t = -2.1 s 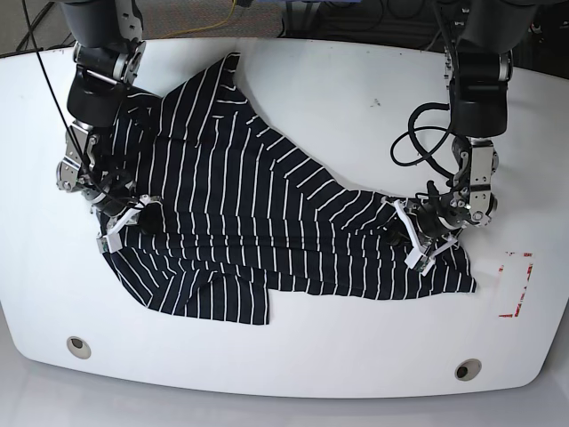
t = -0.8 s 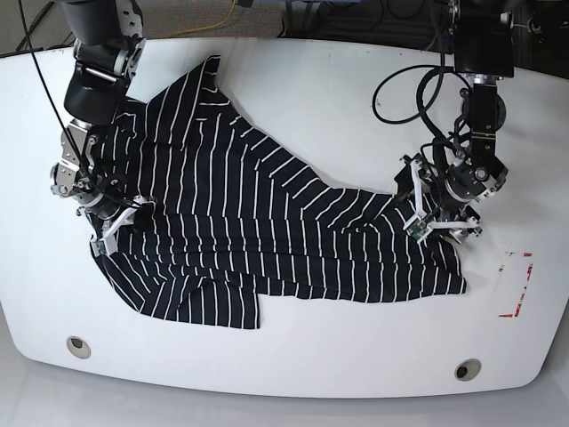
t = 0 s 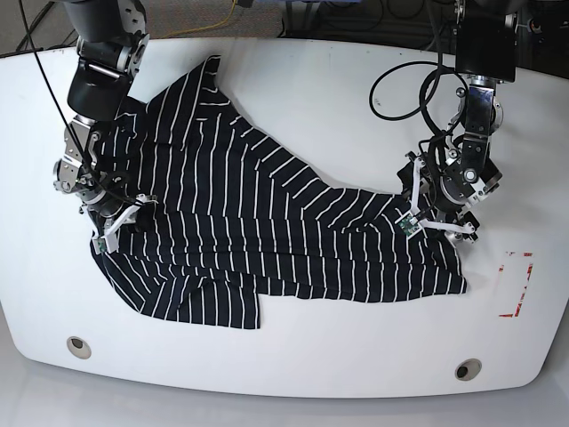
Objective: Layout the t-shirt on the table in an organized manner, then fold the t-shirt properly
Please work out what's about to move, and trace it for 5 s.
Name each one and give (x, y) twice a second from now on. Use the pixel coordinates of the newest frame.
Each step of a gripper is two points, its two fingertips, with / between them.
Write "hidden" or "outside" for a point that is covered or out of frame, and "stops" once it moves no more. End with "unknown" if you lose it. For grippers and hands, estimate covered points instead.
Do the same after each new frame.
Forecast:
robot's left gripper: (430, 234)/(405, 202) (431, 242)/(406, 210) (436, 248)/(411, 215) (426, 243)/(403, 210) (423, 237)/(405, 209) (429, 236)/(413, 211) (421, 227)/(417, 221) (420, 225)/(418, 223) (419, 226)/(418, 224) (419, 231)/(418, 229) (420, 231)/(419, 229)
robot's right gripper: (147, 226)/(140, 227) (147, 227)/(140, 227) (147, 227)/(140, 227) (147, 227)/(140, 227) (148, 225)/(141, 225) (148, 225)/(141, 225) (148, 225)/(141, 226) (147, 225)/(140, 225) (147, 225)/(140, 225) (133, 229)/(125, 232) (162, 191)/(125, 206)

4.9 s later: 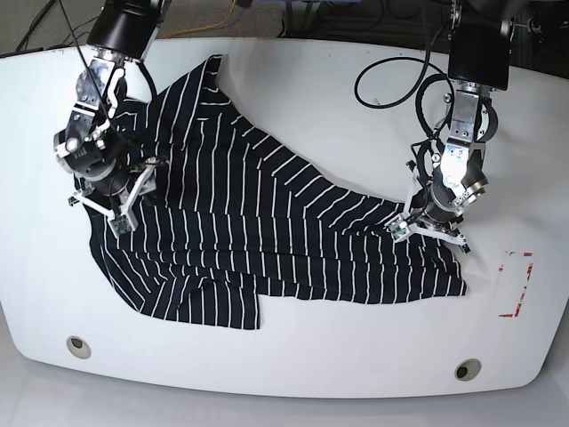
robot's right gripper: (151, 204)/(127, 213) (166, 160)/(128, 178) (160, 141)/(123, 160) (160, 132)/(123, 152) (174, 130)/(138, 154) (180, 155)/(142, 176) (195, 134)/(158, 157) (190, 132)/(154, 154) (184, 134)/(157, 151) (170, 148)/(170, 148) (144, 154)/(143, 155)

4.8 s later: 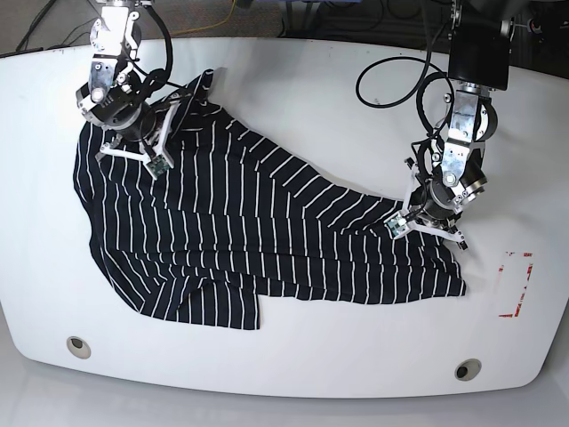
navy striped t-shirt: (241, 222) (243, 223) (244, 223) (247, 222) (256, 206) (264, 192) (267, 184) (264, 192) (261, 200) (260, 206) (260, 213)
robot's left gripper: (417, 227)/(415, 226) (418, 237)/(417, 235) (426, 232)/(424, 230) (433, 208)/(432, 206) (480, 177)/(478, 175) (479, 111)/(478, 109) (470, 76)/(469, 75) (479, 140)/(477, 138) (472, 176)/(470, 174) (466, 207)/(465, 205) (475, 219)/(474, 217)
robot's right gripper: (161, 151)/(160, 151) (122, 154)/(121, 155) (115, 151)/(114, 151) (107, 149)/(106, 149) (107, 129)/(106, 129) (117, 92)/(116, 93) (116, 80)/(115, 80) (99, 113)/(98, 114) (94, 144)/(93, 145) (94, 167)/(93, 167) (97, 180)/(96, 180)

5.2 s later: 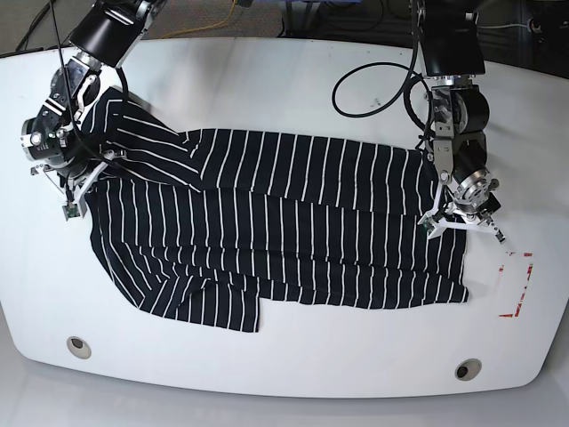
robot's left gripper: (474, 220)/(472, 218) (456, 217)/(455, 215) (444, 227)/(443, 225) (438, 233)/(437, 232) (439, 245)/(438, 243) (445, 238)/(444, 236) (464, 250)/(447, 226) (482, 272)/(460, 244) (474, 260)/(445, 235) (479, 261)/(448, 239) (479, 262)/(448, 239)
robot's right gripper: (94, 184)/(93, 185) (108, 203)/(107, 203) (104, 214)/(103, 215) (111, 233)/(110, 233) (122, 243)/(121, 244) (128, 237)/(127, 237) (133, 237)/(94, 246) (88, 210)/(44, 215) (79, 162)/(39, 155) (100, 147)/(62, 138) (105, 150)/(70, 140)

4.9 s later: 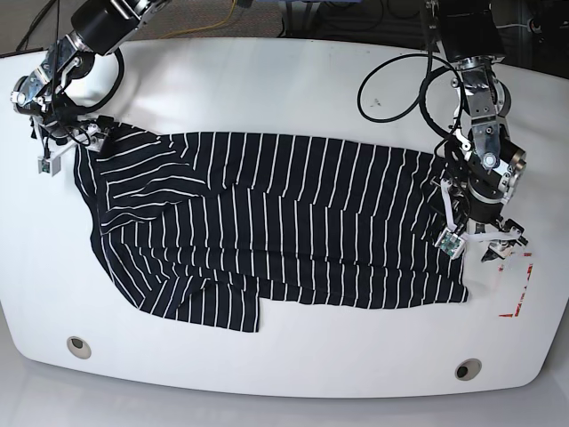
navy striped t-shirt: (265, 220) (262, 218) (259, 215) (259, 215) (259, 215) (259, 215) (259, 215) (259, 216) (261, 214) (262, 200) (264, 181)
robot's left gripper: (480, 262)/(448, 239) (479, 257)/(448, 235) (471, 232)/(440, 209) (483, 216)/(449, 198) (473, 201)/(441, 185) (476, 187)/(444, 173) (472, 188)/(440, 175) (457, 183)/(447, 179) (454, 176)/(452, 175) (465, 142)/(463, 141) (475, 121)/(473, 120)
robot's right gripper: (106, 150)/(70, 140) (89, 143)/(87, 142) (87, 134)/(85, 134) (87, 133)/(85, 132) (90, 133)/(88, 133) (91, 133)/(89, 133) (91, 133)/(89, 133) (91, 133)/(89, 133) (90, 131)/(89, 131) (80, 111)/(78, 111) (72, 86)/(70, 86)

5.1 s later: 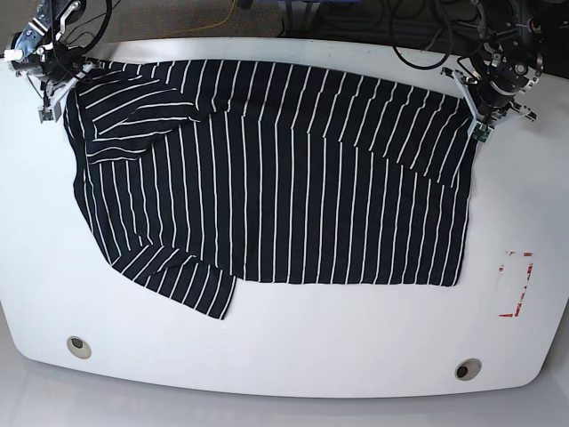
navy striped t-shirt: (264, 179) (271, 171) (272, 166) (275, 163) (279, 162) stops
robot's left gripper: (476, 121)/(474, 120) (497, 109)/(495, 109) (499, 104)/(497, 103) (515, 106)/(488, 96) (520, 111)/(493, 99) (527, 128)/(499, 116) (540, 160)/(513, 146) (529, 158)/(502, 144) (539, 215)/(510, 203) (510, 279)/(482, 266) (495, 290)/(468, 278)
robot's right gripper: (72, 86)/(70, 86) (74, 82)/(72, 82) (77, 74)/(75, 74) (78, 73)/(68, 74) (80, 88)/(39, 91) (95, 121)/(53, 126) (100, 163)/(57, 168) (102, 169)/(59, 174) (114, 190)/(72, 195) (129, 242)/(90, 243) (136, 263)/(102, 259)

